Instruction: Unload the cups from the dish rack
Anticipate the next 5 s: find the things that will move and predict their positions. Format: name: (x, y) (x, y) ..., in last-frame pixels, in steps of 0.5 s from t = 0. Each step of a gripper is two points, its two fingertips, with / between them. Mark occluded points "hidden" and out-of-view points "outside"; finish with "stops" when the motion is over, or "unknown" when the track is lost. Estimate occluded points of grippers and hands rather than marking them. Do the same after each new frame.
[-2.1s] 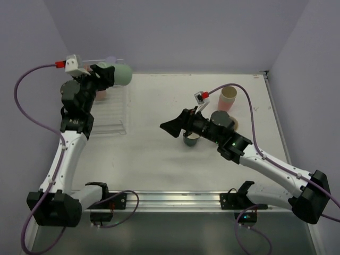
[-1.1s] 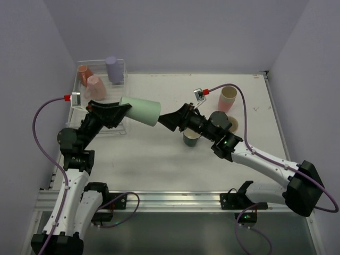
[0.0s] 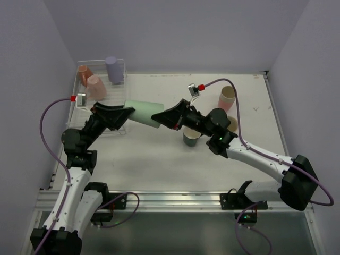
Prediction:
light green cup: (144, 113) (159, 97) (188, 86) (195, 99) (194, 100) stops
robot's left gripper: (131, 106)/(133, 108) (119, 104)/(132, 108) (119, 118)/(135, 124) (126, 121)/(141, 128) (127, 121)/(142, 127) (126, 120)/(141, 126) (122, 113)/(138, 117) (114, 91)/(132, 89) (109, 60)/(128, 56) (104, 63)/(120, 60) (107, 63)/(123, 59)
robot's right gripper: (152, 116)/(153, 115) (160, 95)/(161, 94) (186, 93)/(187, 93) (190, 103)/(191, 102) (190, 103)/(190, 103) (188, 103)/(190, 101) (182, 105)/(193, 97) (183, 88)/(201, 80) (179, 121)/(192, 114) (178, 129)/(190, 123) (175, 133)/(185, 126)

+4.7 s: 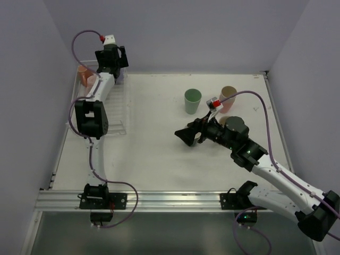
lavender cup: (114, 70) (115, 70) (114, 65) (124, 76) (139, 107) (142, 114) (166, 93) (198, 72) (200, 83) (198, 89) (196, 93)
robot's left gripper: (106, 63)/(122, 59) (109, 62)/(121, 59) (104, 58)/(116, 55) (111, 61)/(122, 56) (127, 100)/(131, 101) (134, 105)/(135, 106) (121, 106)/(134, 109) (118, 126)/(135, 130) stops
robot's right gripper: (176, 132)/(187, 125) (173, 134)/(184, 127) (170, 134)/(181, 127) (162, 119)/(170, 116) (156, 116)/(160, 113) (150, 122)/(150, 121) (160, 94)/(160, 93) (198, 82)/(198, 82) (196, 89)/(196, 89) (192, 93)/(192, 93) (192, 97)/(192, 97)

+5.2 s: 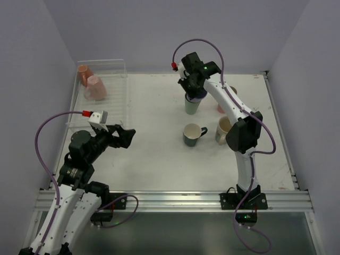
pale pink mug: (96, 88) (96, 88) hidden hidden (96, 88) (96, 88) (98, 89) (100, 84) (120, 99) (132, 108) (141, 113)
robot's left gripper: (118, 127)/(135, 130) (118, 127)/(135, 130) (107, 101)/(126, 98) (89, 83)/(107, 77) (84, 79)/(102, 76) (87, 81)/(103, 78) (89, 83)/(104, 81) (87, 78)/(102, 72) (110, 93)/(119, 88) (125, 101)/(130, 98) (131, 105)/(135, 103)
robot's right gripper: (191, 99)/(192, 98) (183, 96)/(194, 89) (177, 103)/(192, 97) (175, 132)/(186, 126) (172, 137)/(181, 130) (169, 139)/(178, 132) (165, 138)/(174, 132) (151, 125)/(160, 121) (144, 112)/(150, 111) (136, 115)/(140, 114) (135, 114)/(136, 114)

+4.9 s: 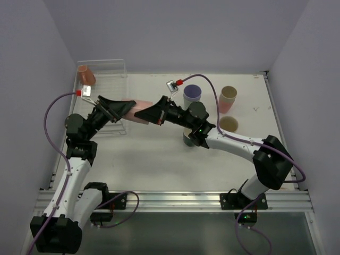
pale pink mug: (138, 111) (150, 118) (158, 123) (162, 122) (165, 119) stops
robot's left gripper: (132, 104)/(135, 102) (106, 99)/(122, 99) (91, 122)/(110, 119) (88, 125)/(108, 121) (89, 125)/(109, 121) (91, 113)/(110, 108) (87, 84)/(105, 76) (76, 78)/(93, 72) (73, 67)/(90, 62) (77, 71)/(92, 67) (80, 71)/(91, 68)
robot's right gripper: (136, 114)/(136, 114) (143, 122)/(143, 121) (150, 123)/(151, 122) (155, 128)/(156, 127) (158, 126)/(159, 124) (152, 123)/(163, 112) (154, 125)/(169, 114) (159, 147)/(171, 136) (155, 149)/(167, 137) (154, 149)/(166, 138) (151, 147)/(163, 136)

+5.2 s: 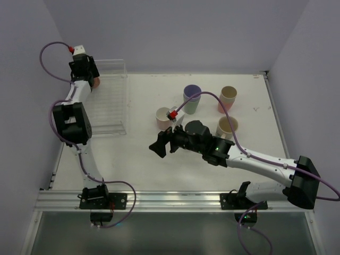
orange patterned mug: (91, 78) (95, 86) (100, 93) (107, 94) (118, 93) (125, 99) (131, 107) (144, 120) (160, 138) (168, 146) (166, 145)
robot's left gripper: (81, 74)/(93, 70) (82, 79)/(93, 74) (86, 89)/(97, 83) (94, 93)/(104, 88) (107, 91)/(113, 88) (112, 95)/(117, 93) (118, 101)/(121, 100) (112, 104)/(122, 104) (110, 122)/(126, 125) (104, 126)/(122, 128) (97, 126)/(117, 126)
robot's right gripper: (150, 146)/(162, 136) (148, 145)/(160, 135) (127, 129)/(139, 123) (120, 108)/(131, 106) (124, 106)/(133, 104) (129, 109)/(136, 105) (131, 108)/(131, 107) (146, 122)/(146, 122) (169, 155)/(170, 154) (163, 152)/(163, 151) (157, 152)/(163, 147)

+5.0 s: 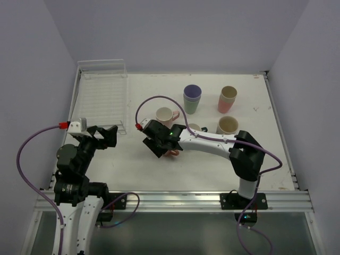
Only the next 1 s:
robot's left gripper: (97, 126)/(117, 126) (97, 126)/(116, 126) (95, 119)/(114, 119)
robot's right gripper: (157, 152)/(163, 147) (152, 144)/(166, 130) (165, 136)/(182, 123)

